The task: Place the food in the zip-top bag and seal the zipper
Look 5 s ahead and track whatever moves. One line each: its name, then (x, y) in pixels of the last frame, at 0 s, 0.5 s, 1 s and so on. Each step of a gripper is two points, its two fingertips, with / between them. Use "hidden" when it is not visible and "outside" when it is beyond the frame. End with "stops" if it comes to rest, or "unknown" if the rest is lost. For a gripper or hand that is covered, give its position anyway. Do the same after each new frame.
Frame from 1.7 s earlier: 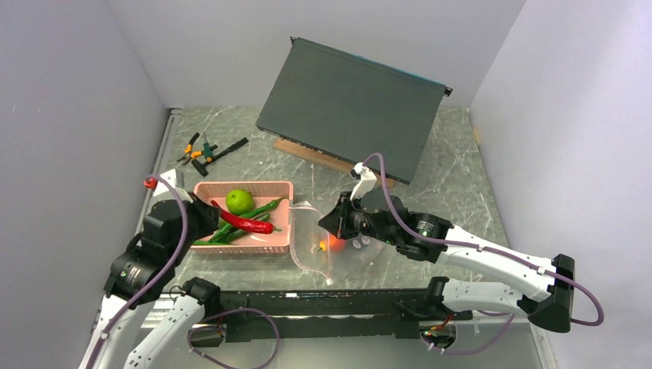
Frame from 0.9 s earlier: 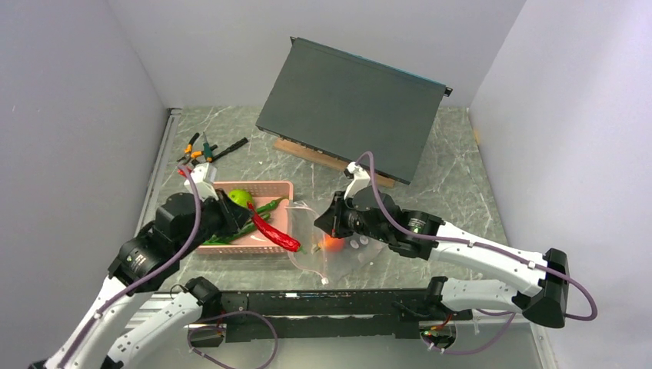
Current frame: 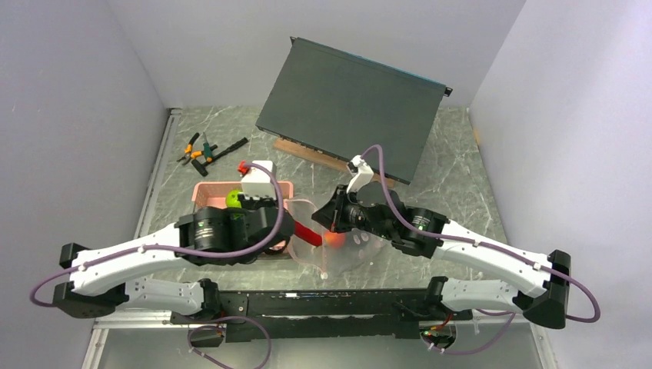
red chili pepper: (302, 231) (333, 247) (344, 253) (344, 253) (344, 253) (344, 253) (344, 253) (344, 253) (344, 253) (344, 253) (340, 250)
wrinkled green pepper: hidden (248, 216) (248, 216) (248, 216) (248, 216) (248, 216) (249, 215) (246, 210) (242, 202) (246, 195) (253, 201)
green apple: (239, 202) (239, 202) (239, 202) (239, 202) (239, 202) (239, 202) (239, 201) (232, 200) (226, 200) stops
robot's left gripper: (276, 204)/(278, 204) (288, 213)/(306, 215) (275, 214)/(301, 218) (235, 225)/(263, 223) (219, 221)/(250, 213) (206, 230)/(235, 218) (215, 233)/(239, 225) (231, 230)/(239, 229) (233, 222)/(237, 221) (225, 214)/(230, 213) (233, 236)/(237, 237)

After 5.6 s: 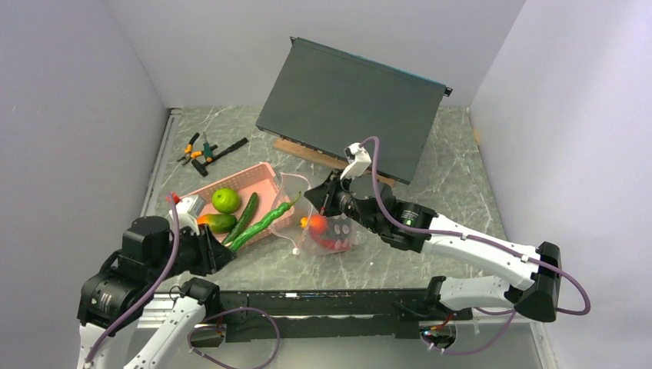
clear zip-top bag: (315, 217) (315, 218) (316, 216) (316, 220) (316, 221) (319, 223) (323, 225) (326, 225) stops
red chili pepper: (328, 242) (328, 241) (329, 240) (332, 242) (334, 242) (337, 242) (341, 243) stops
wrinkled green pepper: (262, 224) (269, 208) (288, 206) (297, 226) (304, 227) (310, 228) (315, 229) (319, 230) (320, 232) stops
slim green chili: (218, 246) (218, 246) (218, 246) (218, 246) (218, 246) (218, 246) (218, 246) (218, 252) (218, 253) (221, 254) (230, 255)
orange-green mango: (216, 223) hidden hidden (216, 223) hidden hidden hidden hidden hidden hidden (208, 246)
round red-orange fruit: (318, 223) (318, 222) (319, 222) (320, 228) (322, 229) (326, 230) (330, 231) (332, 233) stops
small yellow-orange pepper: (307, 222) (308, 221) (310, 221) (312, 230) (313, 232) (317, 233) (321, 235) (324, 237) (325, 238) stops
robot's left gripper: (231, 253)/(235, 253) (242, 231)/(246, 231) (267, 226)/(271, 226) (282, 218)/(294, 219) (273, 215)/(289, 217) (238, 234)/(263, 230) (214, 231)/(244, 223) (220, 246)/(238, 224) (217, 246)/(237, 224) (226, 237)/(248, 229) (231, 226)/(236, 224)
robot's right gripper: (306, 193)/(306, 193) (299, 202)/(299, 202) (299, 200)/(299, 200) (299, 200)/(300, 200) (308, 199)/(309, 199) (317, 201)/(318, 201) (325, 202)/(325, 202) (329, 203)/(329, 203) (330, 205)/(330, 205) stops

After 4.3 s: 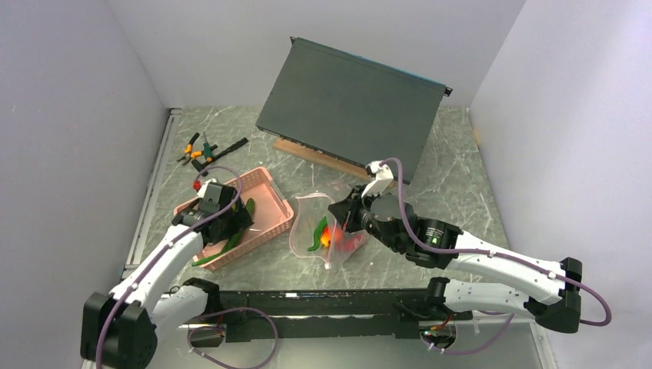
dark green cucumber: (239, 227) (235, 223) (231, 214) (233, 196) (254, 194) (260, 210) (282, 216) (305, 222) (316, 226) stops
slim green chili: (218, 254) (227, 254) (232, 255) stops
robot's left gripper: (223, 236)/(248, 223) (231, 233)/(240, 230) (229, 215)/(234, 213) (229, 201)/(235, 200) (257, 198)/(259, 202) (265, 214)/(265, 221) (283, 211)/(284, 219) (279, 194)/(288, 221) (249, 198)/(268, 211) (221, 237)/(249, 230) (219, 258)/(249, 250)
robot's right gripper: (330, 206)/(331, 206) (328, 209)/(328, 209) (327, 210)/(327, 209) (325, 211)/(326, 211) (317, 211)/(317, 211) (312, 205)/(312, 205) (311, 202)/(311, 202) (314, 199)/(314, 199) (315, 199)/(315, 199) (318, 199)/(319, 199) (322, 200)/(322, 200)

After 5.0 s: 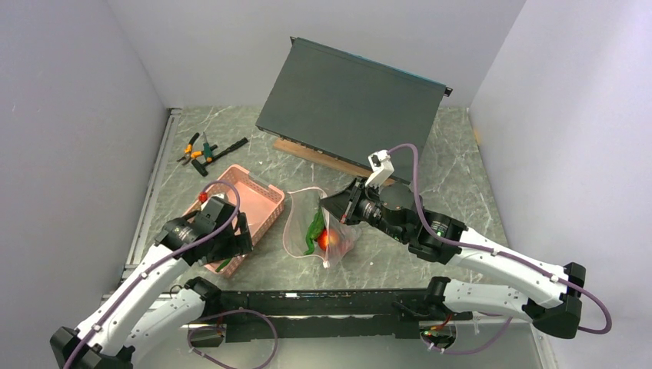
slim green chili: (232, 255) (244, 245) (246, 237) (241, 232) (239, 231) (248, 241) (257, 250) (267, 249) (286, 234) (296, 230) (302, 229)
robot's left gripper: (219, 258)/(249, 250) (228, 263)/(249, 260) (240, 260)/(247, 259) (240, 259)/(243, 259) (234, 248)/(237, 247) (243, 260)/(245, 260) (239, 290)/(240, 291) (240, 298)/(242, 298) (270, 265)/(272, 265) (278, 250)/(287, 243) (232, 246)/(249, 241)
robot's right gripper: (322, 200)/(322, 200) (323, 200)/(323, 200) (324, 199)/(324, 199) (324, 199)/(324, 199) (322, 200)/(323, 200) (320, 202)/(321, 202) (312, 195)/(313, 195) (310, 194)/(310, 194) (302, 204)/(302, 204) stops

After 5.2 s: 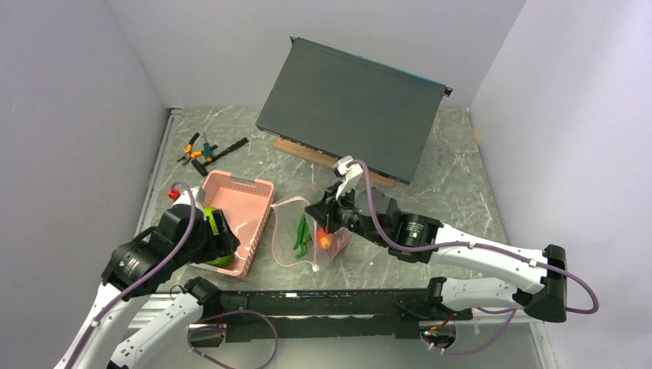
green apple: (210, 220) hidden hidden hidden (212, 221) (212, 224) (212, 225) (215, 207) (230, 198) (265, 229) (288, 237)
orange-green mango: (212, 255) (213, 256) (209, 252) hidden hidden (202, 247) stops
robot's left gripper: (213, 248)/(238, 242) (202, 247)/(232, 233) (214, 262)/(230, 235) (218, 263)/(227, 242) (220, 246)/(221, 243) (200, 246)/(217, 222) (193, 230)/(216, 209) (197, 217)/(218, 200) (226, 192)/(246, 193) (262, 222)/(269, 236) (273, 229)/(288, 235)

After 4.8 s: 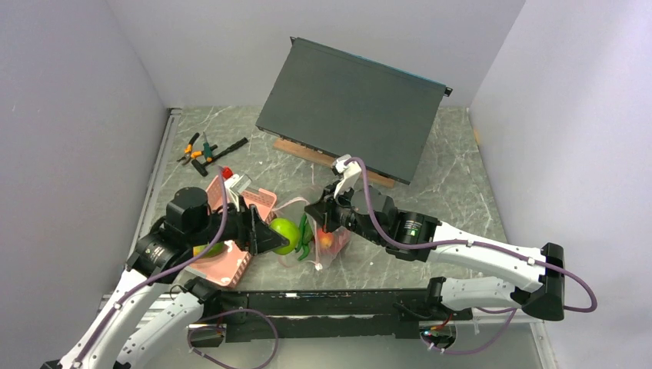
red chili pepper: (328, 243) (330, 243) (332, 242) (332, 241) (331, 241) (324, 235) (318, 231) hidden hidden hidden hidden
wrinkled green pepper: (307, 242) (308, 240) (309, 239) (311, 236) (314, 233) (309, 231) (304, 229) (304, 228) (306, 232) (310, 241) hidden
green apple: (282, 235) (299, 242) (322, 245) (324, 245) (329, 245) (328, 240) (326, 237) (327, 233) (331, 236) (334, 243) (335, 244)
robot's left gripper: (275, 231)/(287, 240) (276, 221)/(296, 225) (269, 219)/(287, 223) (274, 237)/(291, 238) (293, 232)/(293, 232) (293, 220)/(293, 220) (287, 211)/(287, 211) (284, 210)/(284, 210) (275, 191)/(291, 212) (332, 204)/(330, 247) (341, 225)/(335, 256)
robot's right gripper: (306, 207)/(306, 207) (306, 207)/(306, 207) (307, 207)/(308, 207) (310, 206)/(311, 206) (314, 208)/(315, 208) (318, 249)/(334, 219) (327, 266)/(337, 230) (329, 231)/(330, 229) (333, 234)/(334, 232) (333, 241)/(334, 238) (333, 242)/(334, 239)

